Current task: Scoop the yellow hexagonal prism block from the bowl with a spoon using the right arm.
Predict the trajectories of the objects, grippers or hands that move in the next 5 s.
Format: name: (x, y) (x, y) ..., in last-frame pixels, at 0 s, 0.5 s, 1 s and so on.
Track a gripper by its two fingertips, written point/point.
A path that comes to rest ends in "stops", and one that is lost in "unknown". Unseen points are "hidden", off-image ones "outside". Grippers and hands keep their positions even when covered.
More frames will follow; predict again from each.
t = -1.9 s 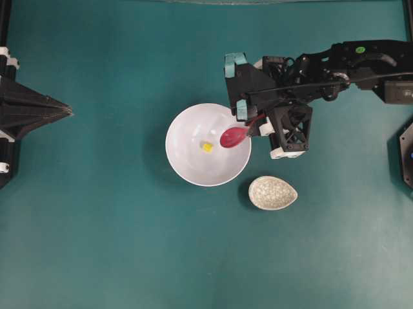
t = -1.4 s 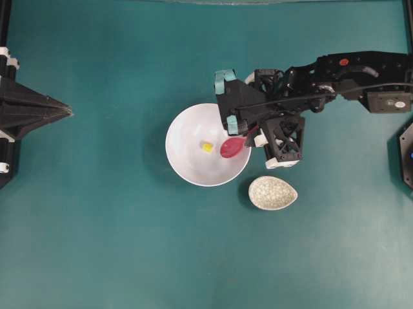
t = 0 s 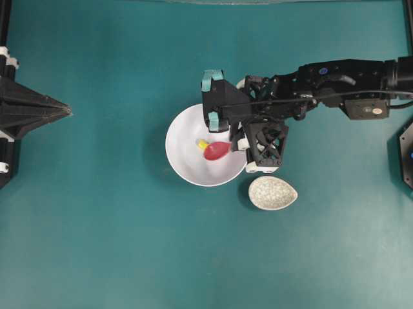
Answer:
red spoon: (223, 148) (217, 148) (212, 147) (213, 147) (220, 146) (252, 172) (277, 188) (287, 192) (280, 193) (278, 196) (286, 195)
yellow hexagonal block: (203, 144) (199, 142) (195, 139) (195, 138) hidden (207, 148) stops
right gripper: (230, 142)/(231, 149) (225, 142)/(227, 149) (222, 142)/(223, 149) (224, 140)/(224, 148) (232, 138)/(233, 147) (268, 162)/(269, 172) (293, 179)/(295, 189) (301, 184)/(303, 194) (298, 180)/(300, 195) (298, 176)/(299, 199) (291, 173)/(293, 196)

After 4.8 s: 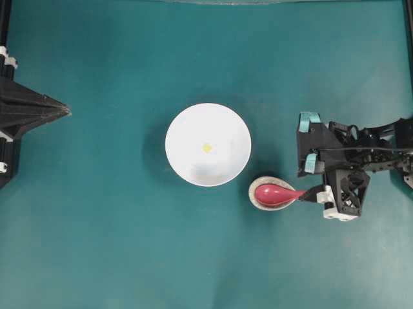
red spoon: (284, 195) (287, 195) (290, 195) stops
right gripper: (297, 176)/(299, 199) (285, 169)/(287, 192) (289, 163)/(289, 186) (295, 160)/(294, 184) (301, 165)/(299, 190) (303, 175)/(302, 199) (304, 183)/(304, 207) (304, 186)/(304, 209) (304, 187)/(304, 208) (303, 187)/(303, 206) (302, 187)/(302, 204)

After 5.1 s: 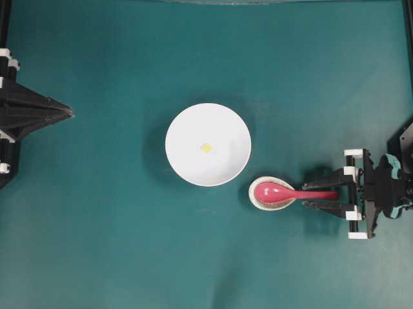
red spoon: (292, 193) (292, 193) (290, 196) (288, 189) (277, 179) (262, 164) (258, 160) (252, 158) (244, 163) (266, 171) (287, 181)
right gripper: (302, 187)/(302, 203) (302, 187)/(302, 204) (300, 190)/(300, 202) (299, 185)/(299, 197) (290, 172)/(291, 184) (280, 154)/(281, 166) (275, 149)/(276, 161) (268, 146)/(270, 157) (260, 151)/(262, 162) (281, 158)/(284, 170) (300, 170)/(303, 181)

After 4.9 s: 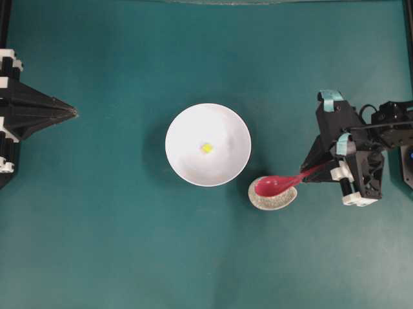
red spoon: (286, 181) (287, 183) (288, 186) (276, 198) (287, 194) (291, 192) stops
right gripper: (300, 170)/(303, 181) (299, 172)/(302, 183) (301, 175)/(303, 187) (299, 173)/(301, 188) (293, 171)/(295, 186) (286, 162)/(287, 180) (294, 161)/(296, 187) (301, 162)/(303, 189) (301, 172)/(302, 200) (298, 180)/(299, 206) (299, 182)/(300, 205)

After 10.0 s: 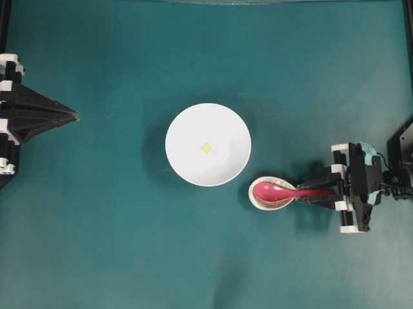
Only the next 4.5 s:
red spoon: (289, 192) (292, 192) (291, 191) (291, 190) (290, 189) (288, 190) (287, 197) (278, 193) (260, 173) (243, 154)
left gripper: (79, 115)/(79, 119) (79, 116)/(79, 120) (79, 114)/(79, 118) (79, 113)/(79, 117) (79, 111)/(79, 115) (79, 111)/(79, 115) (79, 111)/(79, 115) (77, 110)/(77, 114) (71, 108)/(71, 112) (65, 105)/(65, 109)
right gripper: (296, 187)/(297, 200) (298, 182)/(299, 201) (298, 182)/(299, 199) (298, 182)/(299, 196) (297, 182)/(298, 194) (295, 182)/(297, 194) (296, 188)/(297, 200) (290, 183)/(292, 195) (275, 165)/(276, 176) (261, 147)/(260, 157)

